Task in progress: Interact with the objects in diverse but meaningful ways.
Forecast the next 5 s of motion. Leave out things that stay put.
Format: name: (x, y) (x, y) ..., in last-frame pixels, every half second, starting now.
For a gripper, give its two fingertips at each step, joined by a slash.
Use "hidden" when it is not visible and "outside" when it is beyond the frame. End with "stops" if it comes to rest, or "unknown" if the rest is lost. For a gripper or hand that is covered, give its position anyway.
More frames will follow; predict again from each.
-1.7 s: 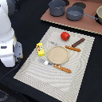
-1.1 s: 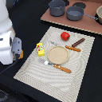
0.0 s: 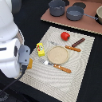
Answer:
toy bread loaf: (22, 64) (29, 67) (34, 71) (39, 76) (42, 79) (43, 79) stops
gripper: (20, 66)/(21, 57) (26, 71)/(27, 63) (33, 73)/(33, 65) (38, 79)/(37, 70) (41, 82)/(41, 73) (45, 82)/(44, 67) (56, 65)/(53, 49) (72, 48)/(65, 35) (80, 39)/(71, 28) (81, 37)/(74, 27) (82, 40)/(75, 30)

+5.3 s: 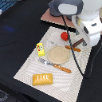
brown sausage: (78, 43) (78, 43) (78, 43) (81, 38) (83, 33) (83, 30) (81, 34) (75, 39) (69, 42) (62, 46) (57, 52)
gripper: (84, 42)/(77, 32) (83, 45)/(77, 35) (85, 44)/(79, 36) (85, 40)/(83, 38) (89, 32)/(88, 30) (91, 25)/(88, 24) (88, 29)/(85, 27) (82, 35)/(79, 33) (76, 37)/(74, 35) (68, 41)/(66, 39) (62, 47)/(60, 45)

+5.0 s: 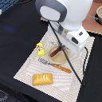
brown sausage: (57, 52) (58, 52) (57, 55) (59, 56) (58, 55) (56, 53) stops
gripper: (62, 47)/(60, 45) (63, 48)/(61, 46) (63, 50)/(61, 48) (67, 49)/(63, 46) (77, 40)/(64, 33) (78, 35)/(68, 26) (72, 35)/(75, 24) (69, 31)/(75, 22) (66, 28)/(71, 20) (63, 33)/(71, 26) (61, 36)/(70, 29)

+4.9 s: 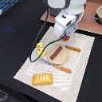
red tomato: (65, 36) (65, 36) (67, 35) (67, 28) (62, 21) (56, 21) (54, 23) (53, 24) (52, 26) (52, 30) (52, 33)
gripper: (62, 35)/(70, 28) (61, 37)/(69, 31) (63, 37)/(67, 33) (64, 29)/(69, 25) (58, 22)/(62, 19) (52, 22)/(56, 19) (46, 23)/(51, 20) (47, 25)/(52, 22) (47, 28)/(52, 25) (47, 31)/(52, 28) (48, 32)/(54, 28)

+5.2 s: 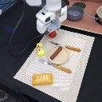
yellow butter box: (41, 50) (41, 50) (41, 50) (41, 50) (41, 50) (41, 50) (40, 50) (39, 51) (54, 38) (64, 30) (70, 31)
gripper: (47, 33)/(56, 28) (45, 30)/(55, 24) (39, 28)/(51, 23) (33, 36)/(46, 31) (31, 41)/(44, 37) (31, 47)/(44, 42) (32, 51)/(43, 47) (35, 51)/(40, 49) (48, 40)/(53, 37) (59, 30)/(64, 27) (67, 30)/(72, 26)

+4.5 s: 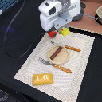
yellow butter box: (64, 30) (70, 31) (74, 33) (73, 36) (72, 39) stops
gripper: (59, 30)/(64, 27) (67, 30)/(72, 26) (71, 34)/(75, 31) (70, 37)/(74, 34) (67, 40)/(76, 33) (69, 34)/(80, 27) (69, 28)/(84, 25) (66, 30)/(81, 33) (60, 36)/(74, 41) (55, 40)/(68, 46) (51, 45)/(63, 51)

